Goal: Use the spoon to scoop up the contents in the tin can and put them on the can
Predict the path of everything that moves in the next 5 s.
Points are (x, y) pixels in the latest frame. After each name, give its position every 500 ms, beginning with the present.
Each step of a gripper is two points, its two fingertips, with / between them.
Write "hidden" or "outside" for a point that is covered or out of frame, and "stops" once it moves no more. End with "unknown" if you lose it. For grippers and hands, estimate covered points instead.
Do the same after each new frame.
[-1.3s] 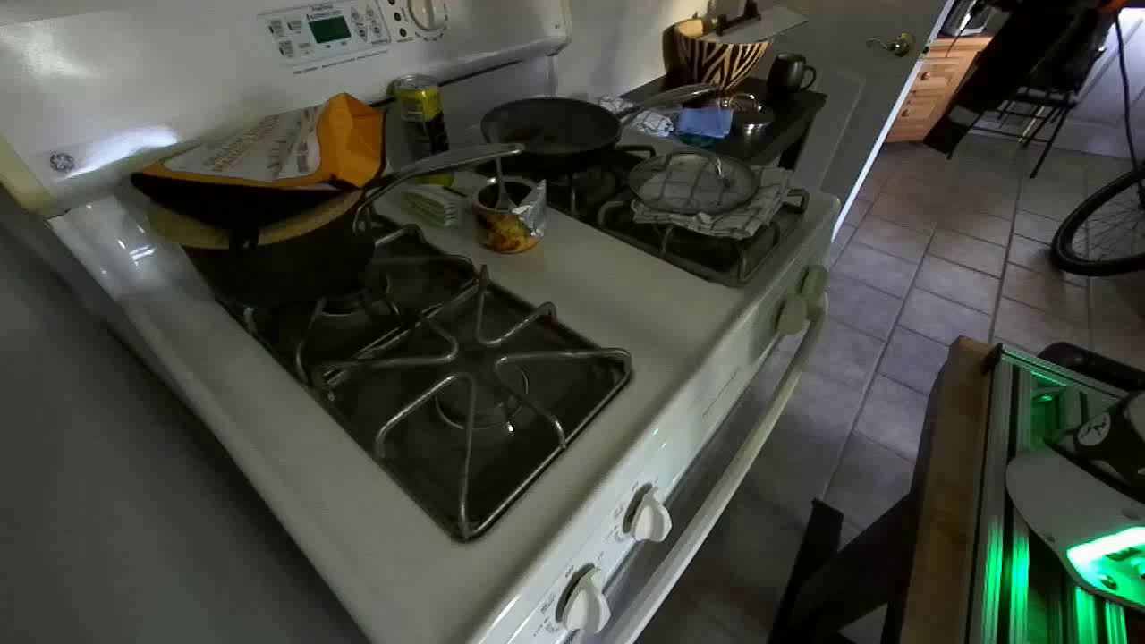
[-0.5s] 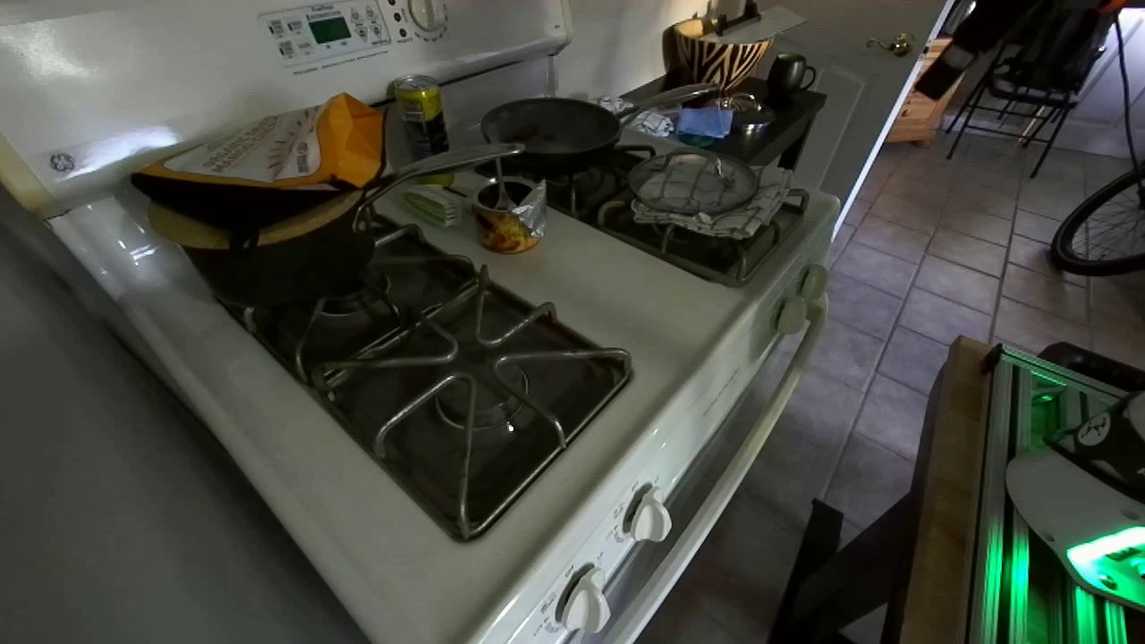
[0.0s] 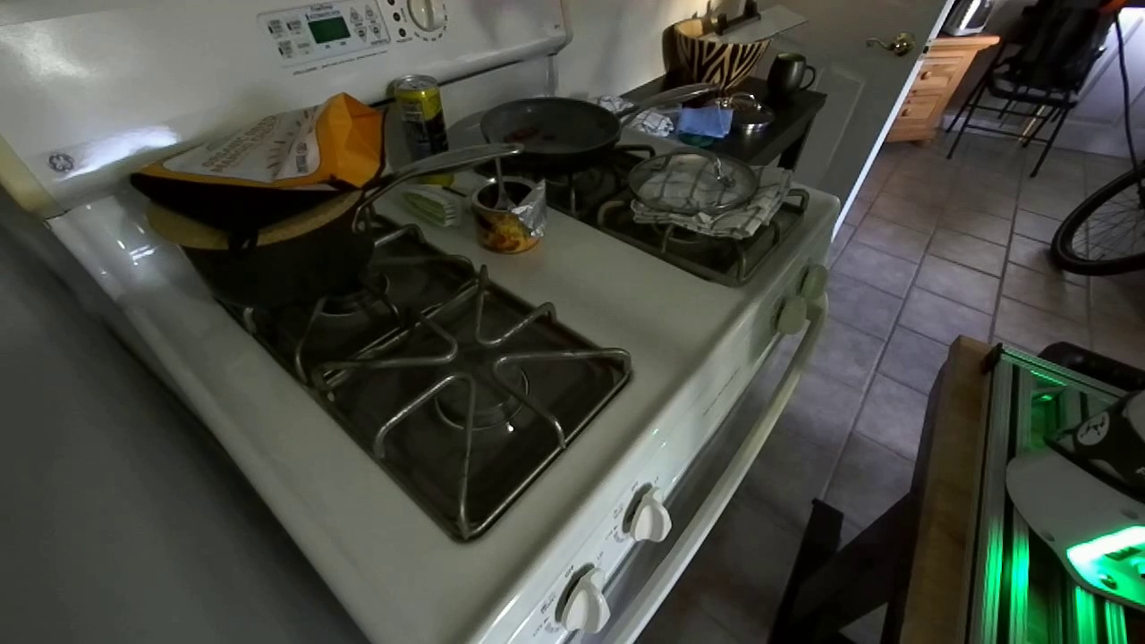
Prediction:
gripper: outside outside outside outside outside outside (560, 36)/(565, 6) (534, 96)/(513, 64) (527, 94)/(503, 60) (515, 113)/(483, 83) (502, 129)/(469, 104)

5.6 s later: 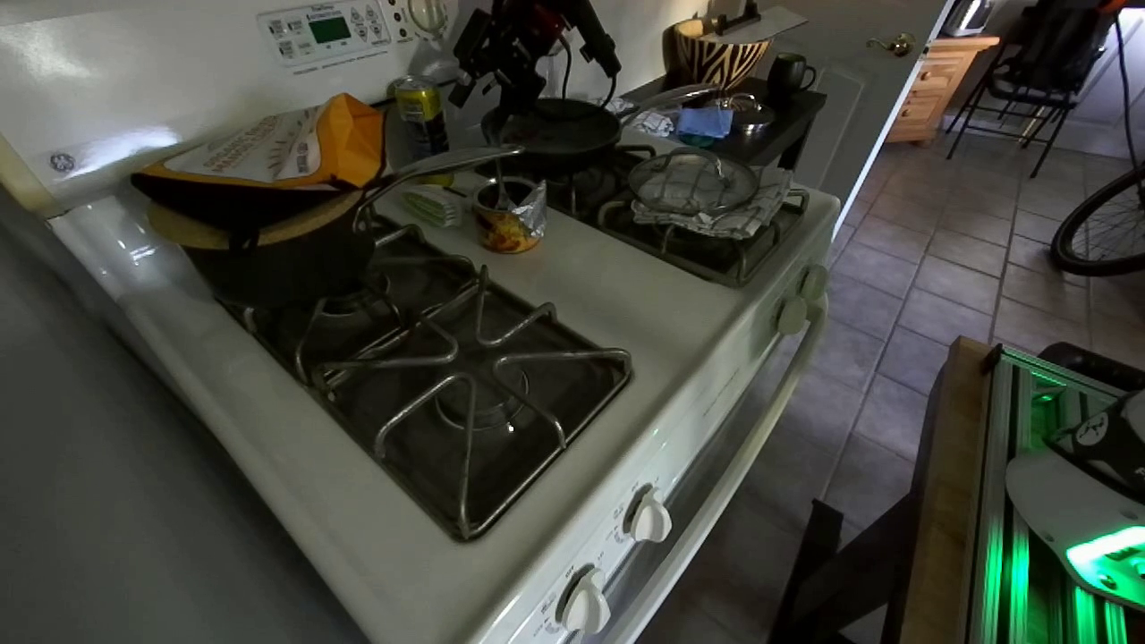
metal spoon: (501, 179) (501, 179) (501, 179) (501, 179) (501, 179) (495, 169) (489, 159) (483, 149) (476, 127) (469, 105) (498, 94)
gripper: (491, 135)/(458, 111) (483, 136)/(449, 110) (479, 148)/(446, 122) (487, 151)/(458, 129) (488, 150)/(459, 128) (477, 144)/(470, 139) (475, 137)/(472, 136) (473, 102)/(470, 101) (471, 73)/(468, 72) (454, 55)/(452, 54) (493, 33)/(491, 32)

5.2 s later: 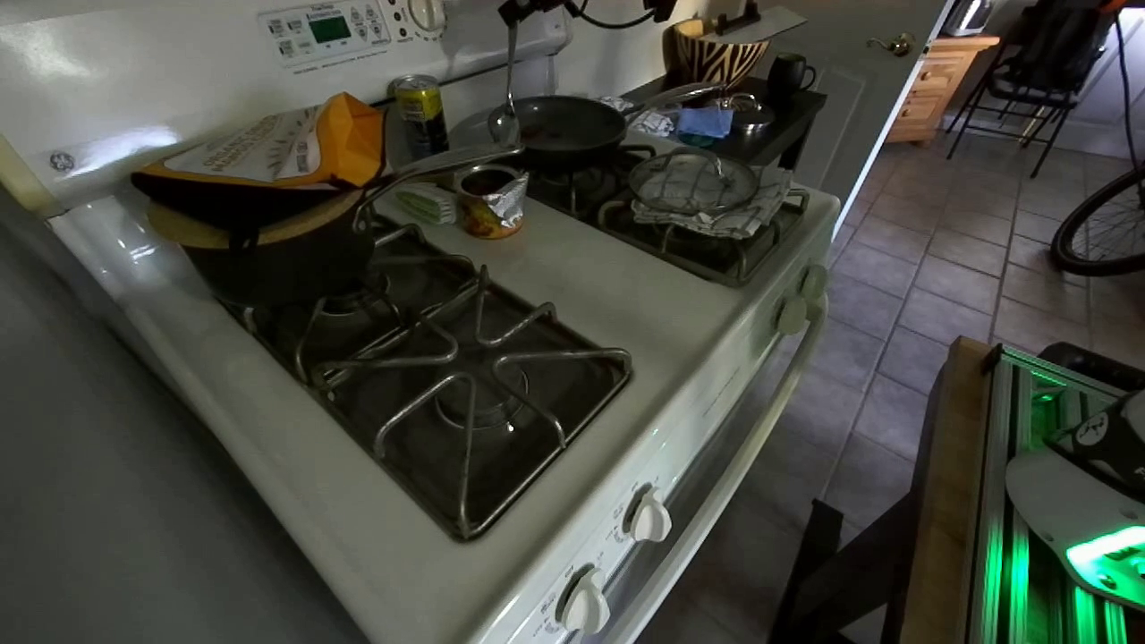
metal spoon: (510, 89) (473, 88) (473, 96) (476, 105) (476, 112) (472, 118) (472, 121) (471, 125) (463, 136) (451, 149) (457, 156)
white and green dish brush: (422, 202) (422, 202) (422, 202) (422, 202) (422, 202) (422, 201) (422, 200) (422, 200) (411, 202) (395, 204) (392, 204)
gripper: (504, 25)/(503, 24) (465, 21)/(464, 20) (468, 42)/(466, 42) (462, 46)/(461, 47) (453, 46)/(452, 47) (441, 54)/(439, 56) (442, 54)/(440, 55) (440, 61)/(439, 64) (415, 80)/(415, 83) (408, 98)/(407, 100) (435, 105)/(434, 106)

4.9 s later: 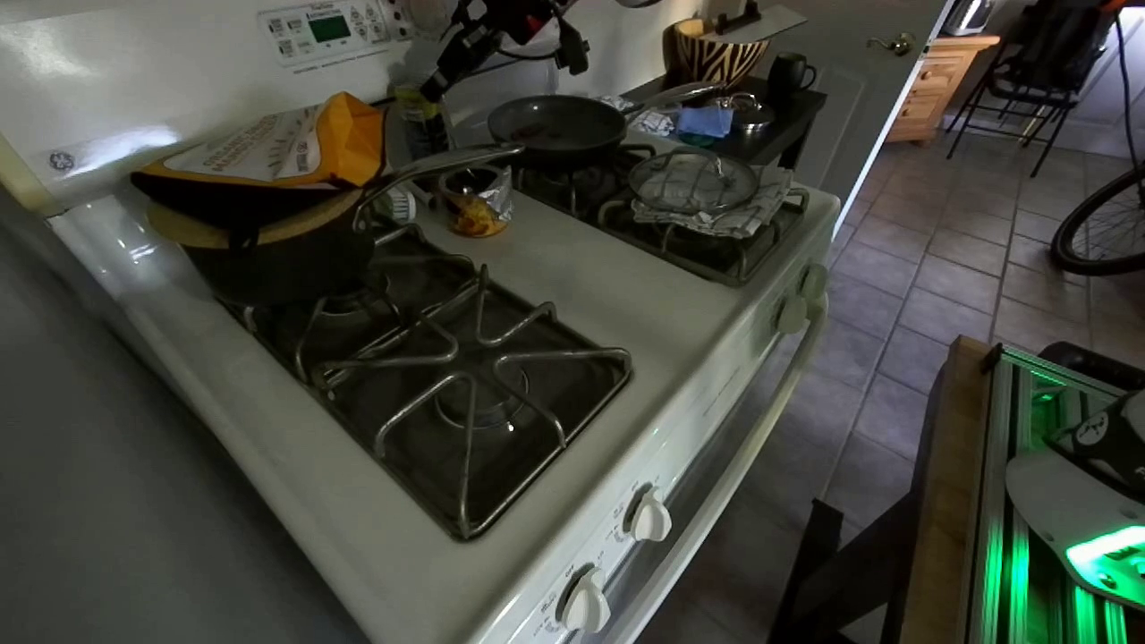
metal spoon: (453, 152) (469, 165) (478, 170) (478, 166) (480, 160) (479, 156) (479, 149) (485, 138) (496, 122) (514, 93) (522, 43)
gripper: (429, 101)/(427, 102) (449, 116)/(448, 116) (456, 122)/(454, 121) (456, 121)/(455, 120) (462, 115)/(461, 113) (462, 113)/(462, 111) (460, 104)/(460, 102) (465, 95)/(465, 92) (483, 76)/(483, 73) (501, 41)/(502, 37) outside

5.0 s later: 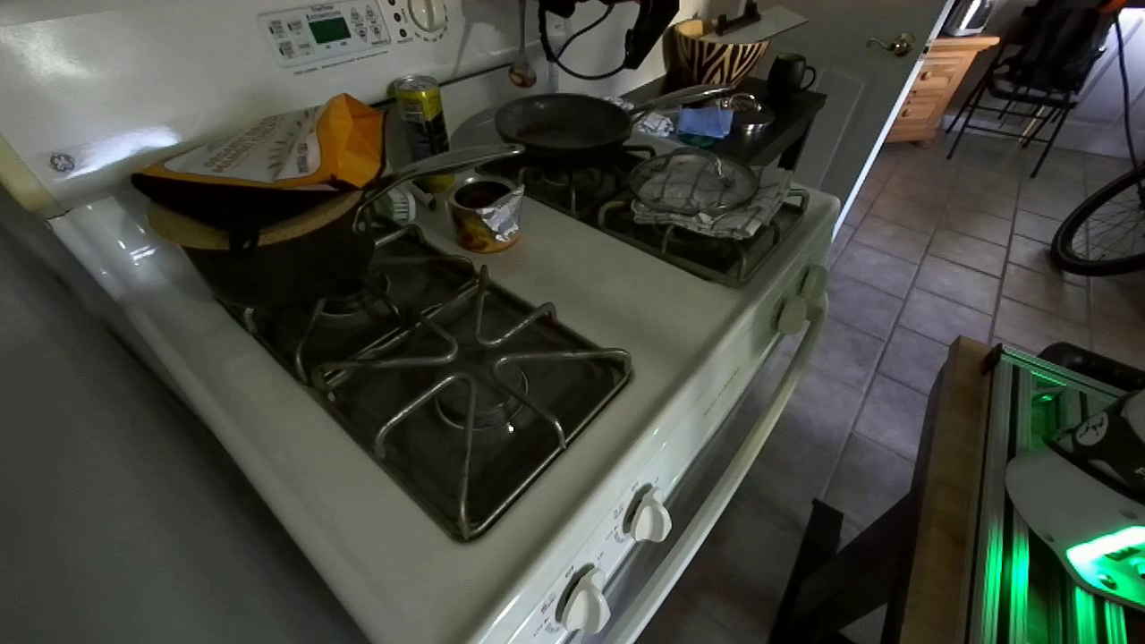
metal spoon: (522, 43) (563, 52) (585, 66) (585, 60) (572, 50) (565, 48) (570, 60) (568, 70) (566, 80) (567, 92) (571, 106)
gripper: outside (558, 9)/(559, 5) (585, 30)/(585, 26) (594, 28)/(594, 24) outside outside outside (583, 6)/(583, 3) (563, 40)/(563, 37) (573, 51)/(572, 48) (572, 72)/(571, 69)

